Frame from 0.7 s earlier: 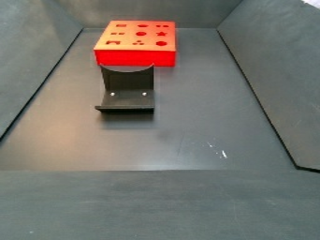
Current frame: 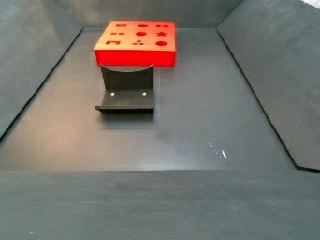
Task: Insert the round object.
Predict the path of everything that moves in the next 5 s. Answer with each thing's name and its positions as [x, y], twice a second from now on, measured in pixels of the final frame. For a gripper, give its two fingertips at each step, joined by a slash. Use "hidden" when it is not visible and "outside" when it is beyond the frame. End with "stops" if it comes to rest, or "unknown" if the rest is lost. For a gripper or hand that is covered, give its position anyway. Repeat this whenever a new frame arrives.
green cylindrical peg: hidden hidden hidden [136, 0] [135, 0] [136, 2] [136, 6] [135, 11] [139, 16] [142, 20] [142, 29]
robot gripper: outside outside outside outside outside outside outside [129, 6]/[141, 8] [133, 11]/[145, 13] [135, 14]/[148, 16] [135, 23]/[148, 25]

